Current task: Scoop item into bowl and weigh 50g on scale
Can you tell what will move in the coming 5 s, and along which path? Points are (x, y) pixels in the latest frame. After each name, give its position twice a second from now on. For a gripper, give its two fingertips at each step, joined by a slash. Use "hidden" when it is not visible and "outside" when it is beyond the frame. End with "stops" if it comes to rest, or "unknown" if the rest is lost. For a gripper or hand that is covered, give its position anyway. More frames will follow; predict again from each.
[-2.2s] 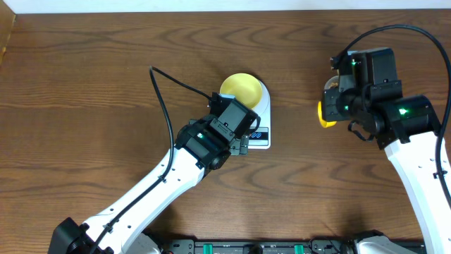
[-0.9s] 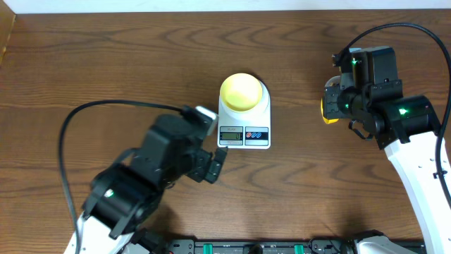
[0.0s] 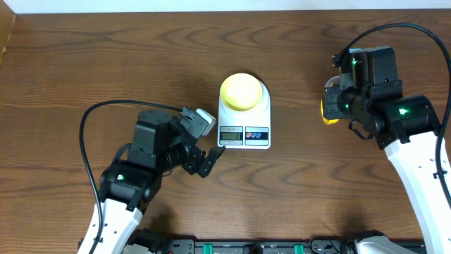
yellow measuring scoop: (331, 109) (331, 109) (331, 109) (332, 109) (341, 110) (352, 108) (370, 103) (375, 96) (367, 94) stops
robot's right gripper: (330, 95)/(330, 95) (330, 95)/(330, 95) (331, 95)/(331, 95) (330, 95)/(330, 95) (332, 95)/(332, 95) (348, 94)/(348, 94) (374, 92)/(374, 92) (373, 78)/(373, 78) (365, 79)/(365, 79) (358, 81)/(358, 81) (369, 81)/(369, 81)

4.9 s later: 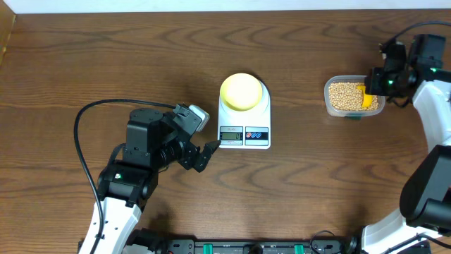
robot's right gripper: (367, 81)/(367, 81) (368, 82)/(368, 82) (367, 82)/(367, 82) (364, 81)/(364, 81) (369, 83)/(369, 83) (369, 82)/(369, 82) (368, 82)/(368, 82) (368, 81)/(368, 81) (366, 79)/(366, 79) (372, 80)/(372, 80) (386, 80)/(386, 80)

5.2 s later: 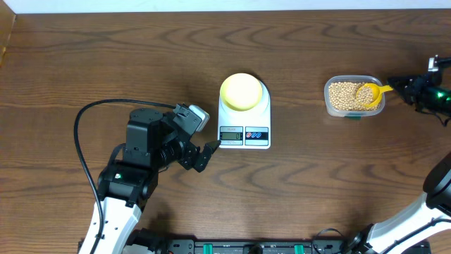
yellow measuring scoop: (371, 94) (373, 92) (376, 87) (374, 82) (359, 80) (333, 78) (310, 76) (286, 76) (258, 81) (243, 83) (244, 78)
robot's right gripper: (390, 79)/(390, 79) (394, 78)/(394, 78) (398, 73)/(398, 73) (399, 70)/(399, 70) (378, 66)/(378, 66) (348, 60)/(348, 60) (326, 54)/(326, 54) (297, 57)/(297, 57) (264, 61)/(264, 61) (251, 63)/(251, 63) (249, 63)/(249, 63)

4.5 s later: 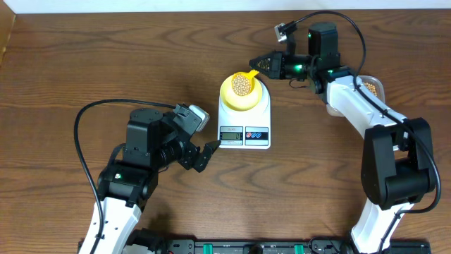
yellow measuring scoop: (243, 83) (244, 78) (243, 79) (241, 82) (243, 79) (265, 65) (292, 53) (331, 52) (358, 51) (365, 52) (363, 71)
robot's right gripper: (251, 63)/(251, 63) (249, 63)/(249, 63) (240, 70)/(240, 70) (240, 82)/(240, 82) (236, 81)/(236, 81) (251, 49)/(251, 49) (312, 33)/(312, 33) (348, 34)/(348, 34) (381, 35)/(381, 35) (388, 33)/(388, 33) (380, 60)/(380, 60)

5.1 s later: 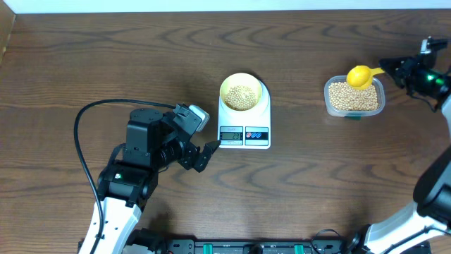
yellow measuring scoop: (362, 76) (383, 82) (369, 81) (368, 86) (362, 92) (357, 96) (356, 97) (359, 97) (364, 95) (367, 92) (369, 87)
robot's right gripper: (382, 62)/(382, 62) (395, 64)/(395, 64) (372, 64)/(372, 64) (369, 64)/(369, 64) (357, 77)/(357, 77) (351, 79)/(351, 79) (353, 79)/(353, 79) (366, 82)/(366, 82) (377, 80)/(377, 80) (383, 76)/(383, 76) (392, 74)/(392, 74)

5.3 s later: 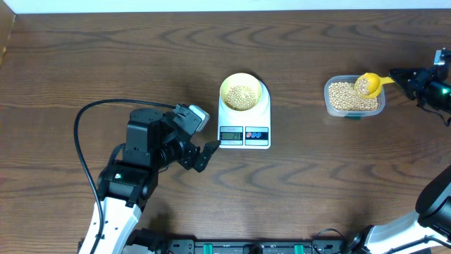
yellow measuring scoop: (371, 85) (348, 79) (325, 73) (300, 69) (280, 74) (273, 72) (268, 69) (254, 73) (246, 75) (246, 72) (242, 73)
robot's right gripper: (391, 71)/(391, 71) (373, 60)/(373, 60) (341, 50)/(341, 50) (314, 52)/(314, 52) (290, 57)/(290, 57) (286, 53)/(286, 53) (280, 51)/(280, 51) (261, 56)/(261, 56) (250, 61)/(250, 61) (245, 63)/(245, 63) (241, 69)/(241, 69)

